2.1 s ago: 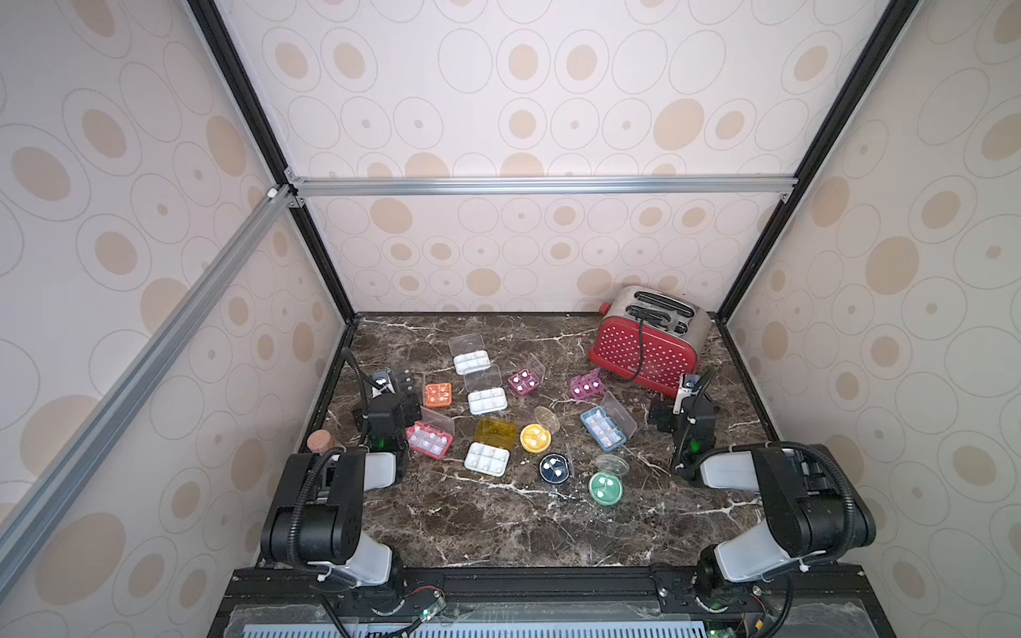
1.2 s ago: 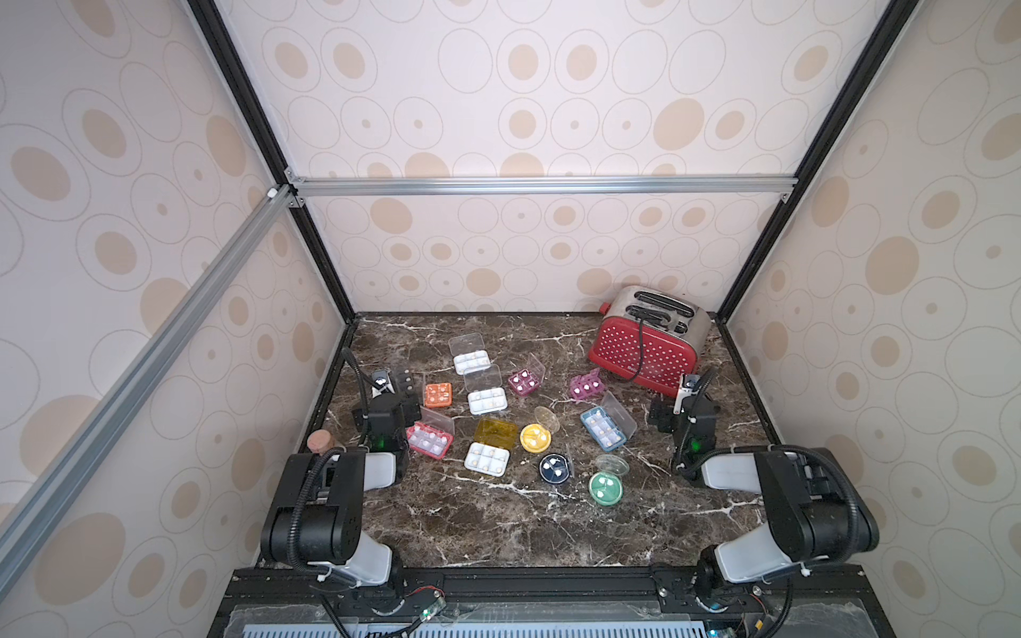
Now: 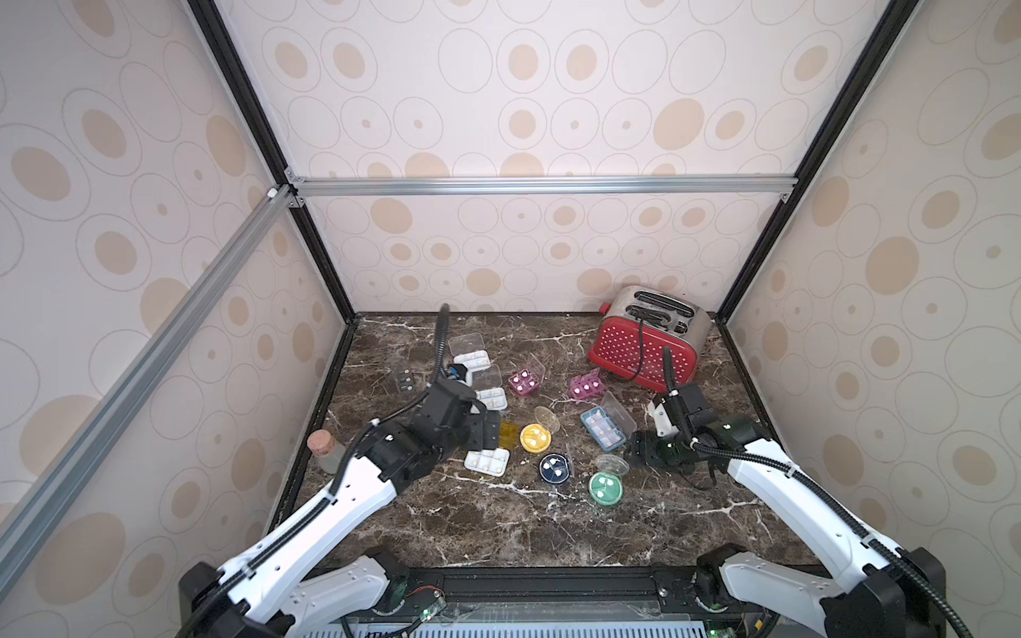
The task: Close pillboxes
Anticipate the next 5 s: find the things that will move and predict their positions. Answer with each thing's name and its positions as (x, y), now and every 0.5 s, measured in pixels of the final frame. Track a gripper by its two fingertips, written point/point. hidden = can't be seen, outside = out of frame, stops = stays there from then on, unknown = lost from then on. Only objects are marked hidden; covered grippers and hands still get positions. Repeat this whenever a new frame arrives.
robot's left gripper: (451, 417)/(496, 418) (550, 481)/(578, 481) (570, 493)/(586, 490) (582, 494)/(595, 492) (589, 493)/(599, 491) (590, 493)/(599, 492) (591, 494)/(599, 492) (589, 493)/(599, 491) (577, 495)/(596, 492) (572, 487)/(600, 483) (577, 486)/(602, 483)
robot's right gripper: (626, 456)/(658, 462) (622, 455)/(643, 461) (624, 461)/(640, 466) (622, 459)/(633, 462) (613, 454)/(624, 457) (614, 453)/(617, 454) (612, 461)/(614, 462) (614, 477)/(616, 477) (610, 469)/(633, 474) (608, 473)/(629, 478) (607, 479)/(625, 484)

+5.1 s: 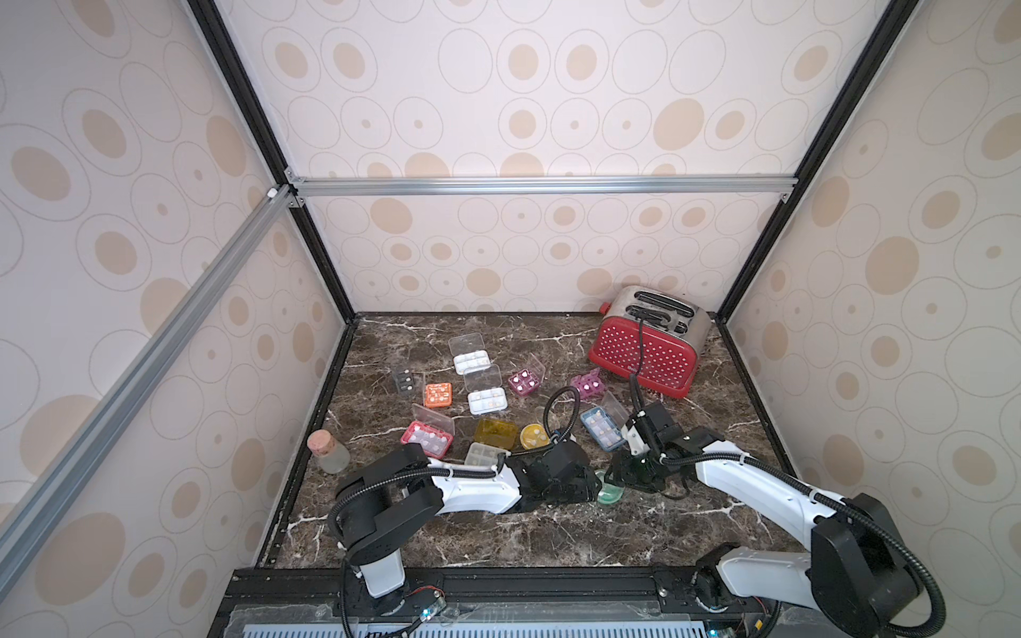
robot's left gripper: (577, 488)/(600, 485) (577, 491)/(599, 489) (583, 490)/(601, 487) (587, 489)/(603, 486) (589, 489)/(603, 487) (586, 489)/(608, 488) (570, 470)/(593, 470) (526, 472)/(547, 469) (523, 474)/(541, 471) (531, 468)/(548, 465) (539, 464)/(551, 461)
robot's right gripper: (606, 479)/(624, 484) (606, 482)/(624, 486) (607, 485)/(625, 490) (607, 486)/(624, 490) (607, 485)/(622, 489) (610, 479)/(627, 483) (599, 459)/(613, 460) (573, 451)/(585, 450) (571, 451)/(580, 450) stops

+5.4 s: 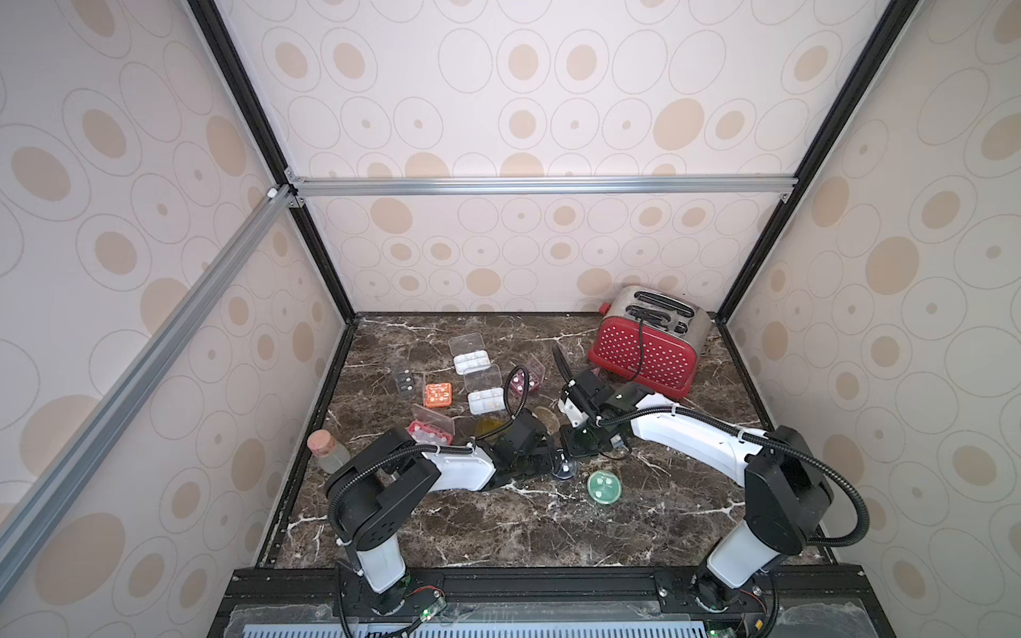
robot's left gripper: (548, 462)/(560, 458) (536, 469)/(550, 466) (523, 463)/(555, 458) (534, 460)/(564, 455) (537, 462)/(561, 457) (537, 466)/(558, 462) (539, 467)/(556, 464) (532, 466)/(553, 462) (482, 458)/(505, 455) (464, 467)/(487, 464) (463, 468)/(486, 464)
robot's right gripper: (566, 456)/(568, 455) (563, 458)/(568, 457) (579, 443)/(600, 443) (571, 456)/(592, 456) (566, 459)/(585, 460) (566, 462)/(581, 463) (566, 464)/(580, 464) (562, 464)/(584, 462) (541, 461)/(577, 448) (546, 468)/(576, 458) (550, 474)/(577, 463)

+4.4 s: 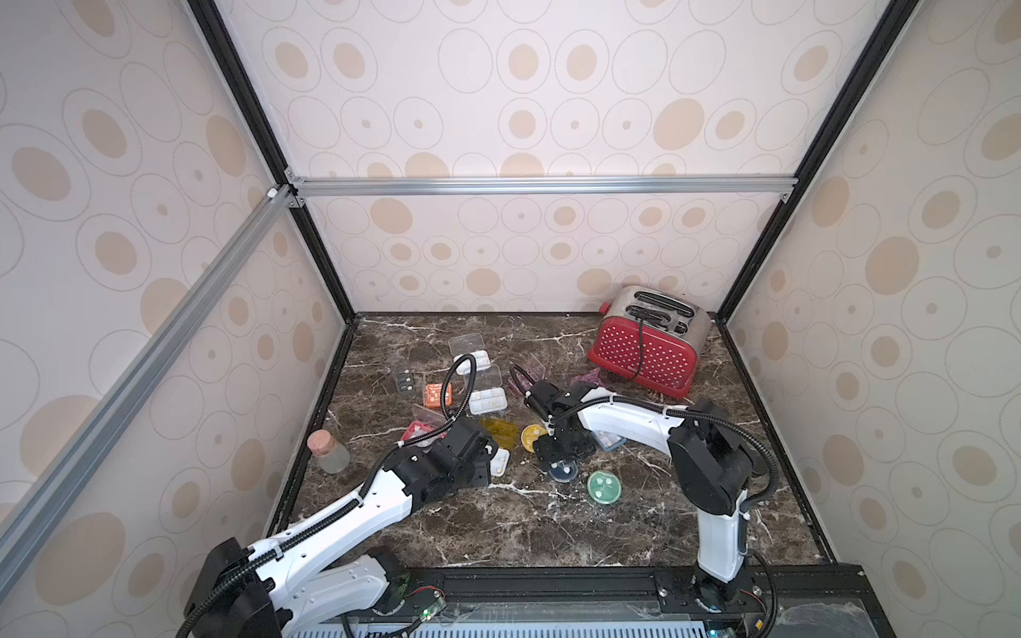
round dark blue pillbox: (562, 467) (565, 476) (569, 491) (571, 507) stops
robot's left gripper: (464, 467)/(487, 464) (463, 468)/(487, 464) (463, 467)/(486, 464) (463, 466)/(487, 462) (471, 459)/(495, 457) (479, 454)/(503, 454) (481, 453)/(506, 452) (484, 452)/(508, 452) (486, 451)/(510, 451) (497, 453)/(519, 452) (511, 433)/(530, 431)
robot's right gripper: (545, 468)/(576, 457) (548, 472)/(576, 461) (555, 494)/(582, 482) (555, 514)/(587, 499) (580, 475)/(624, 470) (581, 472)/(620, 471) (590, 484)/(622, 484) (592, 499)/(624, 498) (588, 497)/(626, 499) (573, 466)/(605, 467) (561, 447)/(581, 448)

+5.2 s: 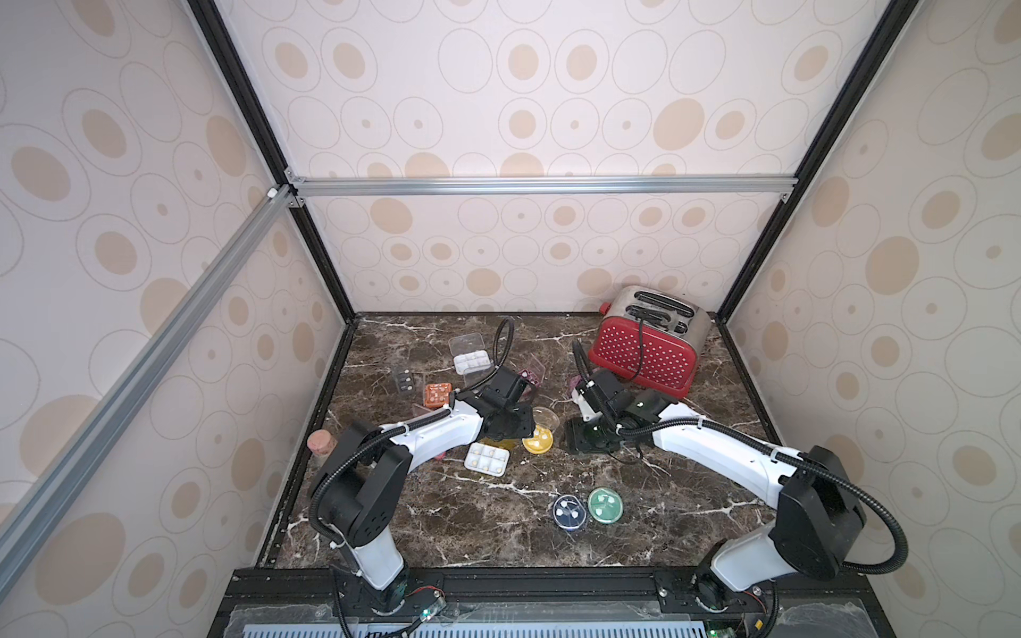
round yellow pillbox: (539, 432) (539, 432) (539, 432) (540, 434) (542, 437) (547, 450) stops
robot's left gripper: (514, 427)/(532, 425) (517, 427)/(532, 427) (518, 431)/(528, 431) (521, 437)/(529, 437) (527, 445)/(531, 445) (533, 458)/(537, 459) (524, 460)/(538, 462) (515, 465)/(532, 464) (526, 471)/(542, 470) stops
robot's right gripper: (561, 445)/(582, 445) (561, 445)/(579, 445) (562, 445)/(579, 445) (566, 447)/(582, 447) (569, 446)/(585, 447) (575, 452)/(590, 453) (574, 451)/(590, 451) (561, 430)/(578, 429) (551, 420)/(567, 419) (549, 424)/(559, 423) (544, 420)/(554, 419)

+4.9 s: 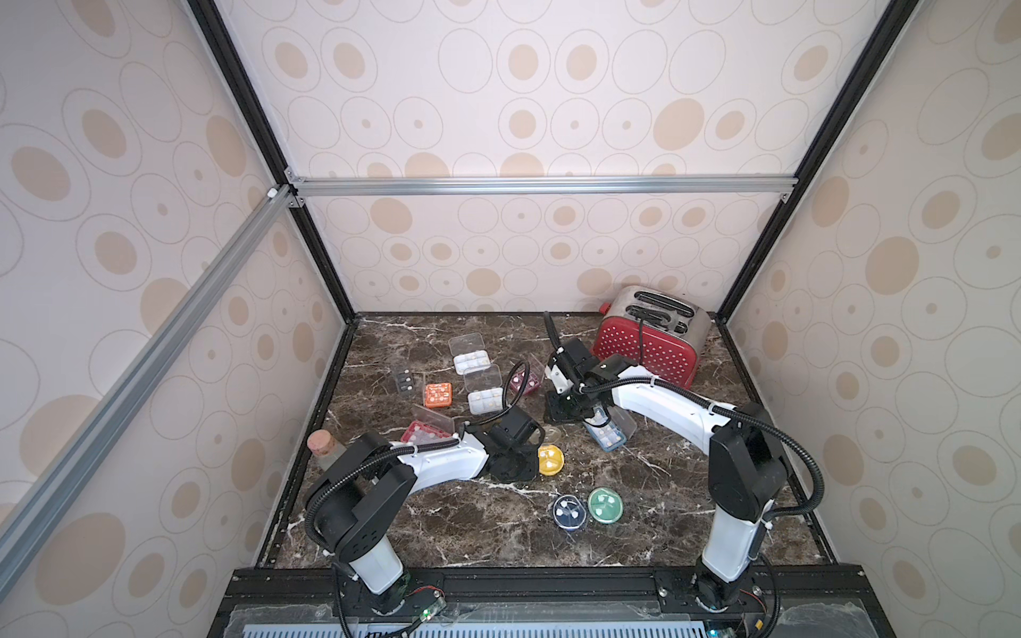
robot's left gripper: (525, 473)/(537, 472) (523, 473)/(536, 472) (522, 472)/(535, 472) (527, 464)/(541, 463) (530, 478)/(547, 476) (534, 481)/(545, 480) (535, 480)/(545, 478) (536, 478)/(545, 477) (524, 470)/(536, 469) (527, 449)/(551, 448) (530, 455)/(550, 454)
robot's right gripper: (545, 420)/(555, 419) (544, 421)/(552, 421) (550, 434)/(557, 433) (555, 430)/(572, 427) (555, 433)/(568, 431) (552, 437)/(562, 436) (552, 438)/(556, 437) (548, 452)/(551, 451) (552, 446)/(562, 445) (560, 450)/(583, 451) (556, 457)/(577, 459)

